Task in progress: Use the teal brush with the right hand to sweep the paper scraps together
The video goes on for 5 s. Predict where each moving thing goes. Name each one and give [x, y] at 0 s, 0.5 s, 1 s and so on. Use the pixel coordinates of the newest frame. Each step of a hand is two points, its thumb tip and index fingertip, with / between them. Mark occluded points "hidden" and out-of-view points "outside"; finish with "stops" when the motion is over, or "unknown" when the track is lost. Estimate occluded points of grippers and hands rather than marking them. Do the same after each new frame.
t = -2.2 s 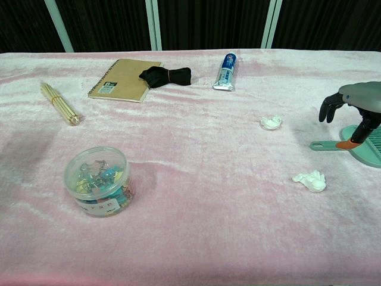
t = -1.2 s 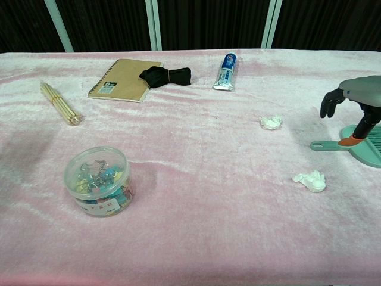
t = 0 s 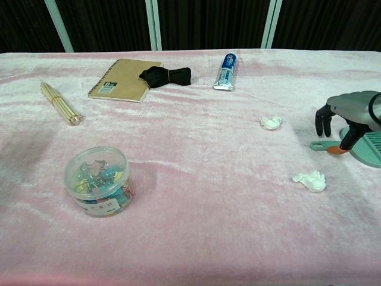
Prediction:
teal hand brush: [363, 146] [363, 146] [362, 146] [361, 143] [367, 136] [372, 164] [363, 187] [342, 194] [316, 151] [311, 111] [319, 112]
larger crumpled white paper scrap: [311, 181] [311, 181] [311, 181] [311, 181] [311, 181] [311, 181] [311, 181] [311, 181] [308, 177] [303, 167] [301, 161]
right robot hand: [328, 150]/[320, 135] [326, 150]/[320, 138] [322, 149]/[318, 139] [321, 144]/[317, 134] [330, 131]/[326, 121] [341, 148]/[339, 138] [324, 166]/[322, 154] [296, 163]/[298, 151] [289, 111]/[293, 103] [297, 64]/[303, 59] [302, 67]/[308, 60]

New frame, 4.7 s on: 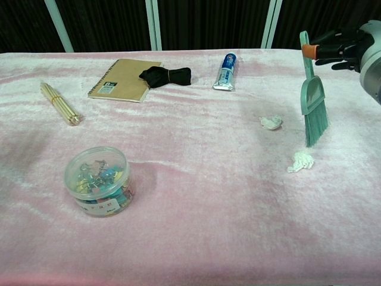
teal hand brush: [313, 97] [323, 122] [309, 143] [282, 121] [292, 67] [304, 108] [291, 117] [277, 118] [251, 108] [223, 82] [291, 55]
larger crumpled white paper scrap: [301, 161] [301, 161] hidden [275, 145] [275, 145] [275, 145] [275, 145] [275, 145] [257, 146] [211, 155] [211, 155]
smaller crumpled white paper scrap: [271, 123] [271, 123] [271, 123] [271, 123] [271, 123] [271, 123] [271, 123] [270, 123] [253, 125] [214, 130] [211, 132]
right robot hand: [304, 48]/[310, 44] [301, 79]/[306, 71] [280, 105]/[286, 94] [263, 77]/[270, 68] [282, 15]/[290, 7] [277, 72]/[279, 63] [264, 92]/[263, 82] [251, 91]/[252, 84] [232, 71]/[238, 67] [212, 36]/[221, 32] outside

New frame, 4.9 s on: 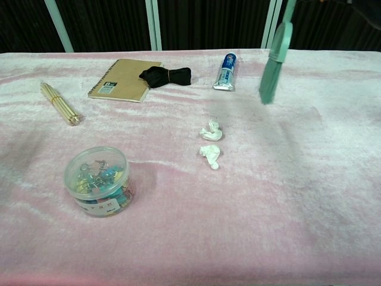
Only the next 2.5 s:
teal hand brush: [279, 46] [339, 91] [334, 118] [316, 136] [303, 146] [299, 148]
right robot hand: outside [344, 46]/[351, 32] [329, 83]/[327, 78] [297, 115]/[292, 109] [297, 127]/[280, 102] outside

